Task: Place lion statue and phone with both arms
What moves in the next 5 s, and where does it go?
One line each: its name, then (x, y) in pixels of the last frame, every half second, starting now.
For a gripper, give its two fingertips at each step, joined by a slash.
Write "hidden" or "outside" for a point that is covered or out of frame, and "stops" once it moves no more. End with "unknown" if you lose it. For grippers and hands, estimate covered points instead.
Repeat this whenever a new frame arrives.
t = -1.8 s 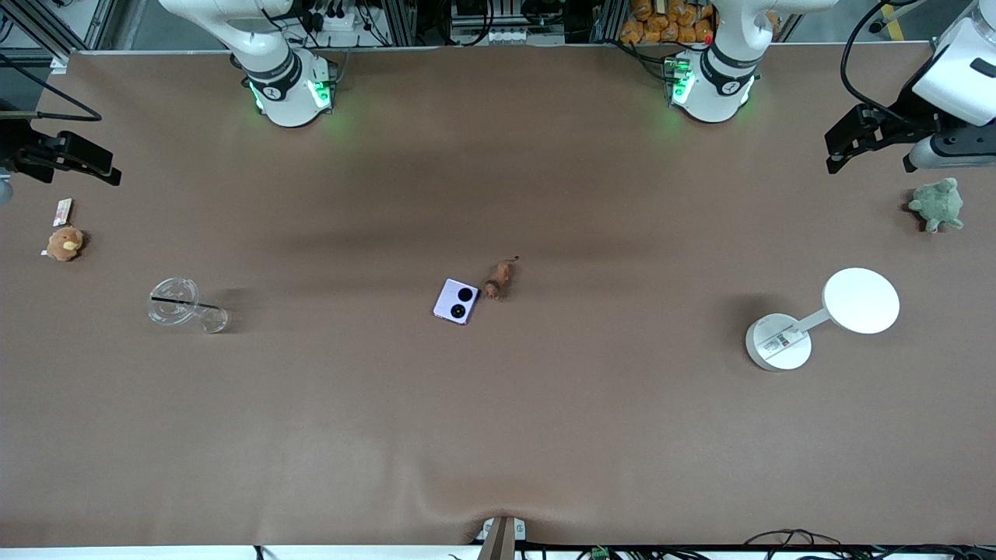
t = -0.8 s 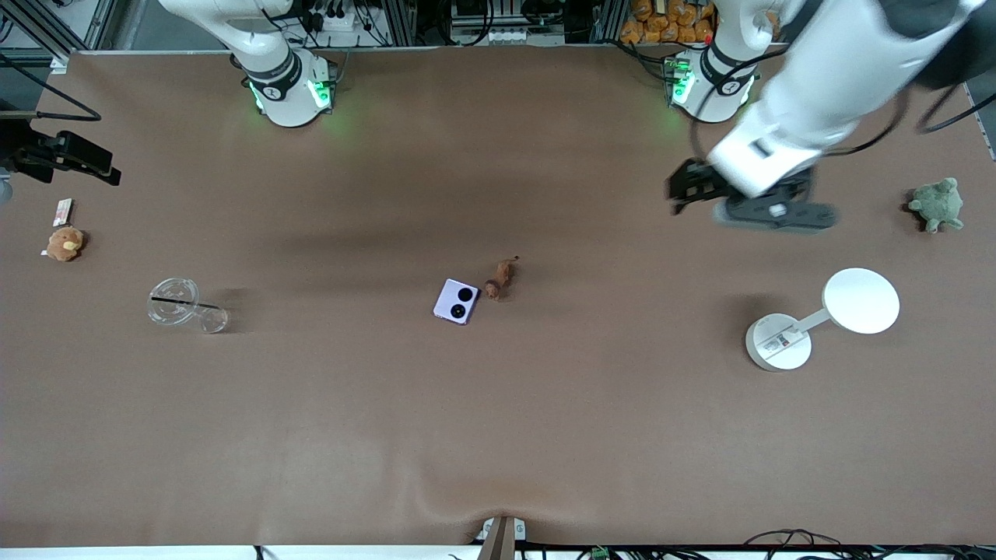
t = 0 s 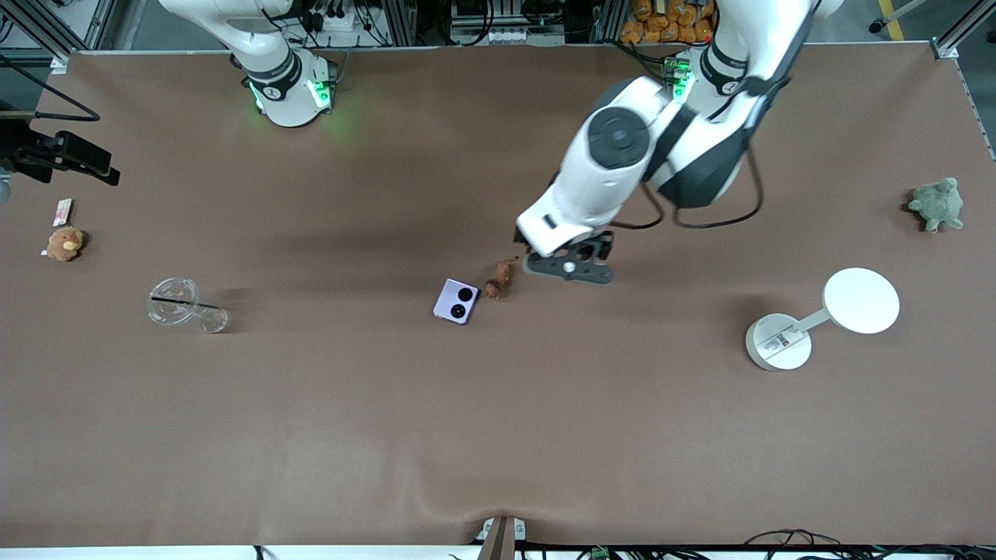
robot's left gripper: (529, 250)/(578, 259) (476, 263)/(522, 270) (466, 272)/(508, 278) (471, 280)/(510, 285) (478, 283)/(507, 287) (483, 287)/(499, 289) (517, 302)/(534, 302) (597, 317)/(616, 316) (666, 324)/(684, 324) (691, 333)/(709, 332) (710, 336)/(728, 336)
robot's right gripper: (54, 177)/(116, 179) (54, 177)/(116, 179) (54, 177)/(116, 179) (53, 177)/(116, 179) (53, 177)/(116, 179) (55, 179)/(117, 181) (56, 180)/(118, 182) (92, 213)/(150, 214) (161, 265)/(217, 259) (255, 299)/(302, 297) (358, 316)/(401, 319)

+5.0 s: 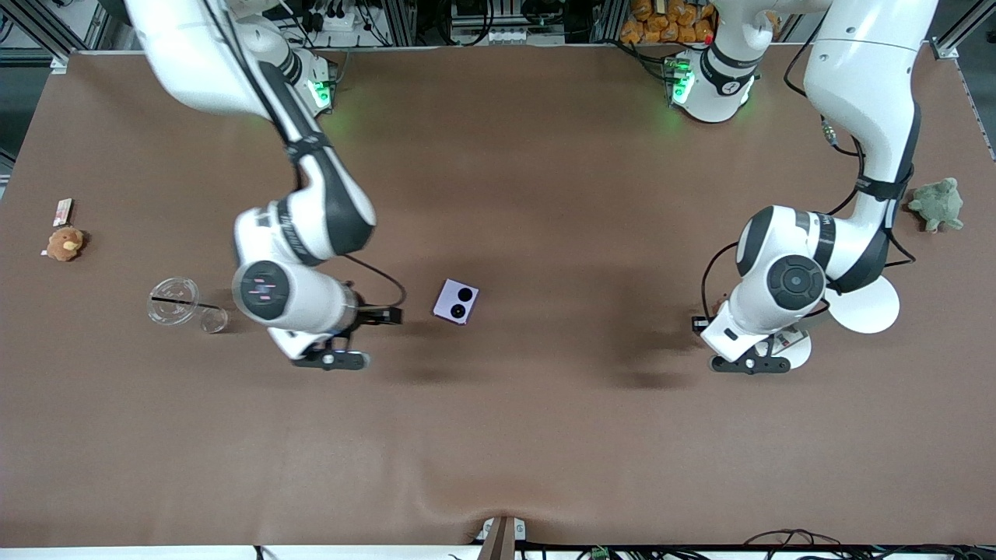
lavender folding phone: (456, 302) (456, 302) (456, 302) (456, 302) (456, 302) (456, 302) (457, 305) (428, 318) (352, 335) (295, 339) (274, 336)
robot's left gripper: (708, 336)/(725, 336) (717, 336)/(735, 337) (720, 336)/(737, 337) (712, 335)/(746, 337) (725, 331)/(774, 334) (754, 302)/(813, 305) (772, 274)/(838, 277) (784, 236)/(854, 239) (788, 212)/(856, 215) (786, 192)/(853, 196) (784, 192)/(850, 196)
robot's right gripper: (349, 317)/(394, 318) (412, 306)/(452, 313) (432, 297)/(470, 306) (433, 298)/(471, 307) (441, 295)/(478, 307) (439, 294)/(476, 307) (441, 297)/(472, 308) (420, 316)/(452, 328) (337, 332)/(375, 338) (236, 346)/(274, 348) (208, 340)/(244, 343)

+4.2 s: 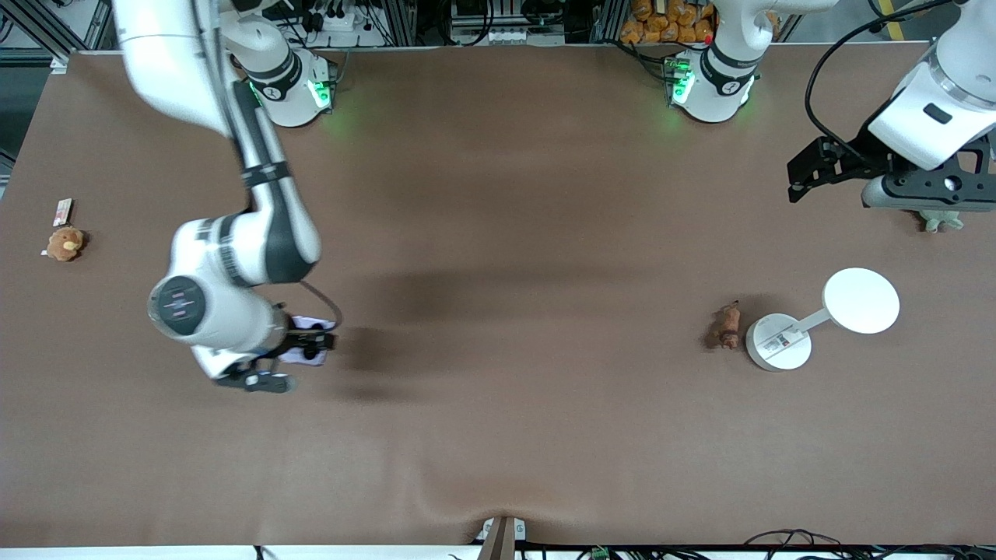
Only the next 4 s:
lavender folding phone: (307, 341) (285, 338) (264, 335) (249, 333) stops
robot's left gripper: (793, 200)/(860, 203) (784, 192)/(851, 196) (784, 192)/(850, 196) (786, 193)/(852, 196) (813, 197)/(878, 196) stops
robot's right gripper: (289, 341)/(327, 344) (208, 341)/(245, 344) (217, 340)/(252, 343) (228, 329)/(265, 332) (220, 339)/(261, 342) (153, 348)/(201, 349) (80, 280)/(137, 277) (72, 213)/(131, 214) (63, 201)/(123, 203)

